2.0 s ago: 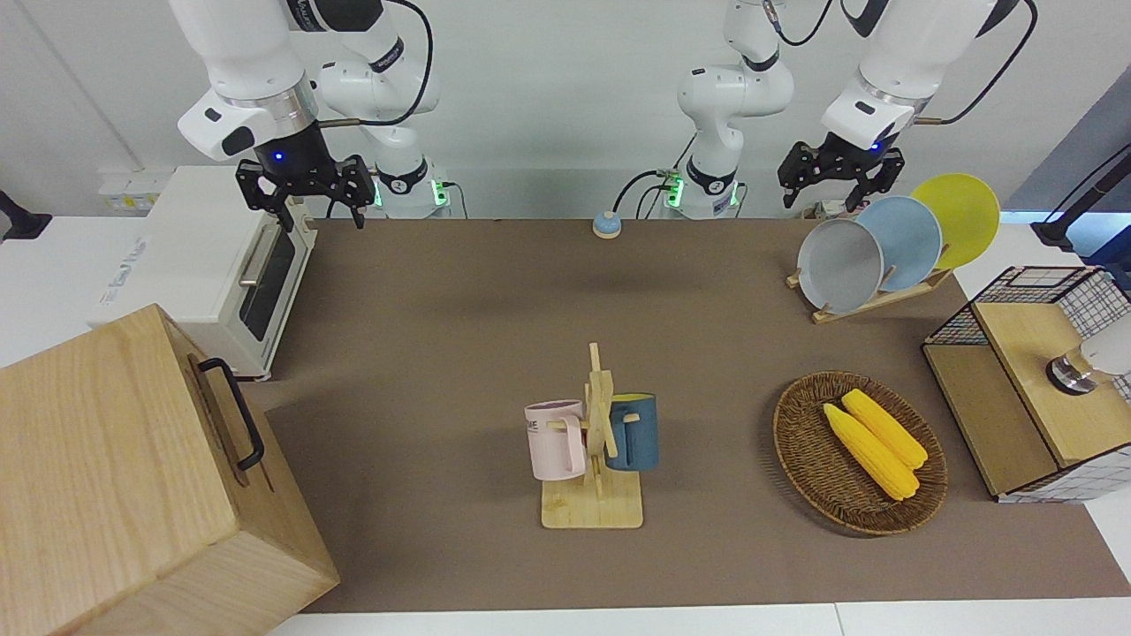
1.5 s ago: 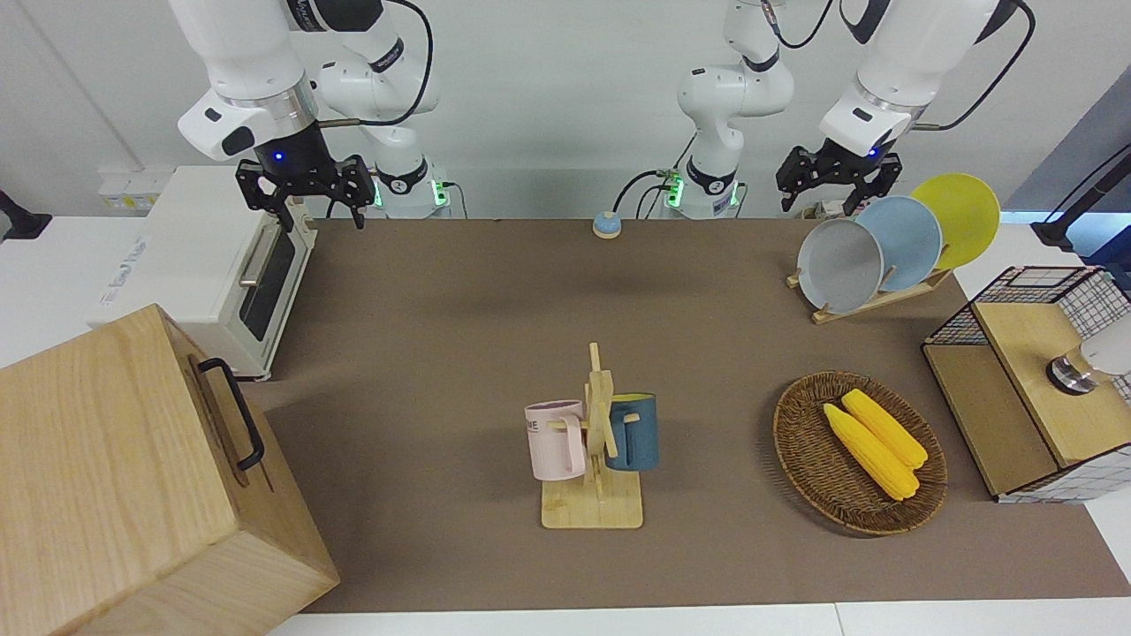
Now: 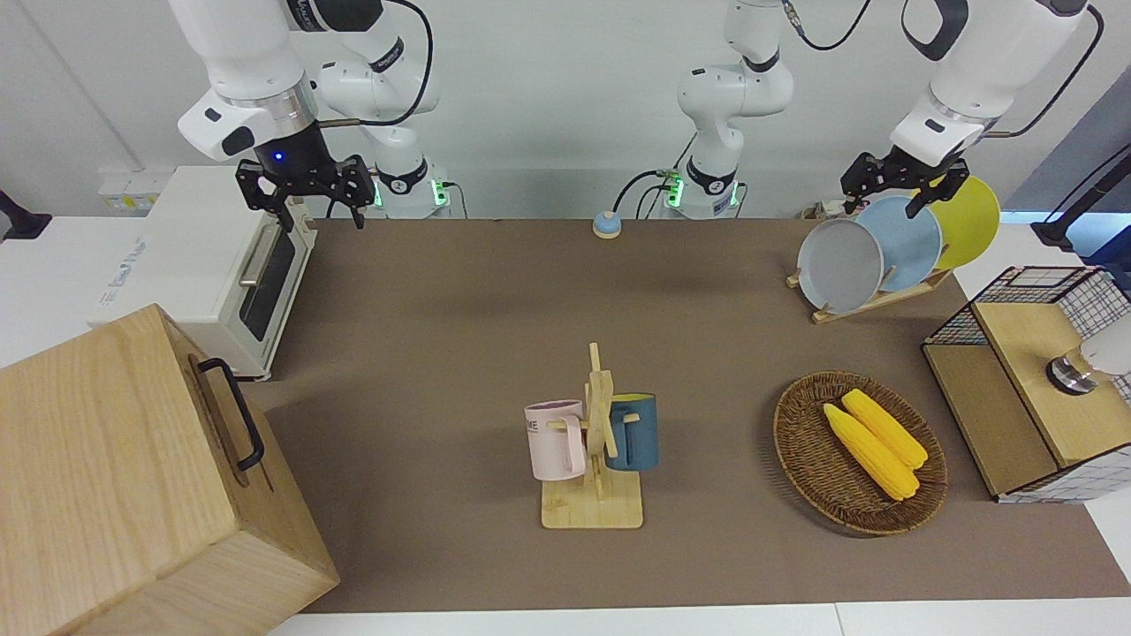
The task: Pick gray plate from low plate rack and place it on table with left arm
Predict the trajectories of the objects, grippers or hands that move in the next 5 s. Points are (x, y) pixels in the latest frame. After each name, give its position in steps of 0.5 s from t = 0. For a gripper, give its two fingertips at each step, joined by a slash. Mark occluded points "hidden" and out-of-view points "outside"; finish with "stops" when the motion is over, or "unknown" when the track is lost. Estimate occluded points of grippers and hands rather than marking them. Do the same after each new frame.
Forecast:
robot's left gripper: (853, 211)/(910, 215) (861, 223)/(917, 225) (866, 240)/(919, 241) (863, 243)/(916, 244) (857, 248)/(909, 250) (847, 255)/(897, 257) (847, 257)/(895, 258) (844, 258)/(892, 259) (843, 258)/(891, 260) stops

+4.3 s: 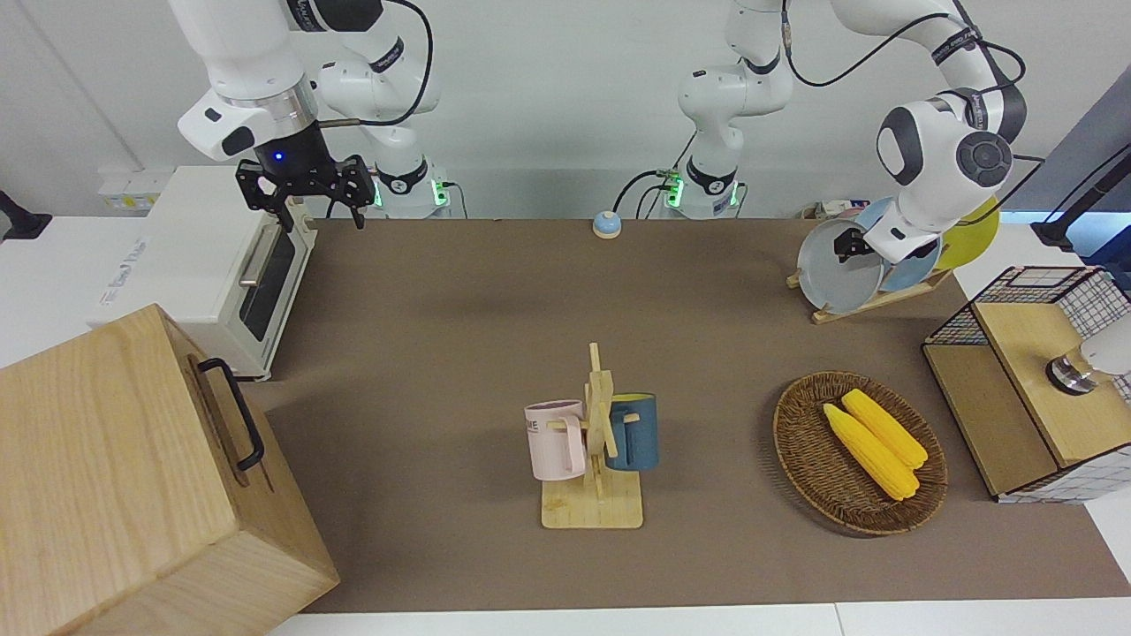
gray plate: (841, 265) (841, 265) (841, 265) (841, 263) (841, 263) (851, 252) (830, 248) (798, 246) (767, 258) (754, 271) (748, 277)
robot's left gripper: (843, 259)/(891, 261) (844, 260)/(891, 261) (860, 263)/(869, 263) (861, 263)/(866, 263) (865, 257)/(870, 257) (878, 249)/(882, 249) (865, 243)/(870, 243) (821, 244)/(825, 245) (784, 260)/(788, 261) (773, 280)/(777, 282) (763, 290)/(766, 292)

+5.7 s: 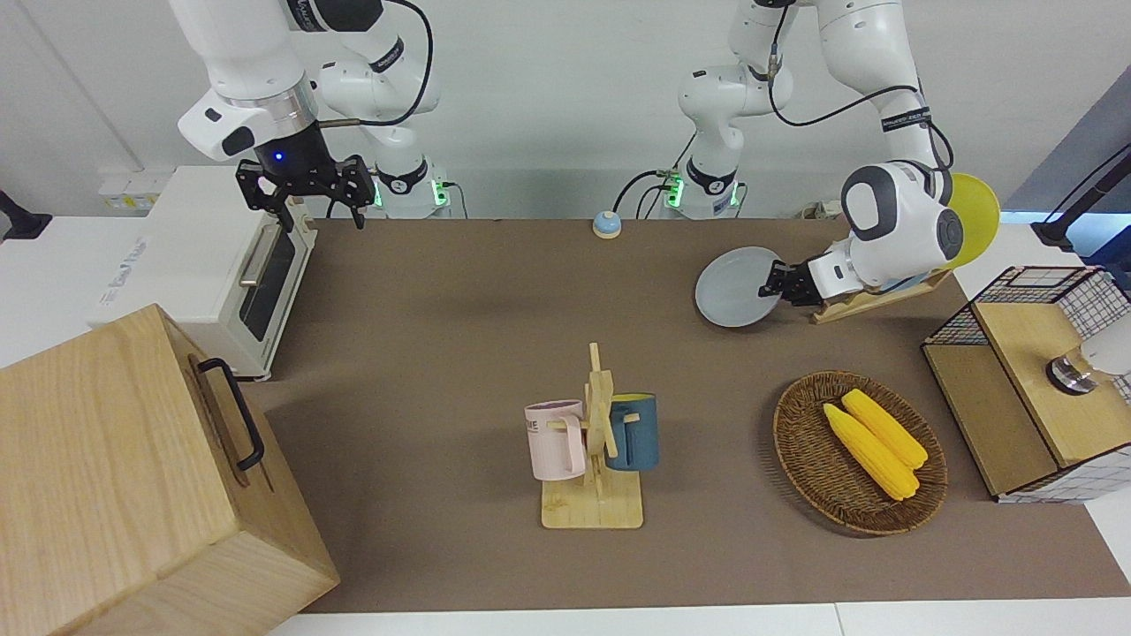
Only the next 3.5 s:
robot's left gripper: (760, 297)/(763, 299) (757, 299)/(762, 302) (744, 297)/(773, 316) (757, 296)/(791, 319) (790, 286)/(833, 304) (807, 271)/(860, 283) (813, 246)/(868, 249) (789, 244)/(849, 247)

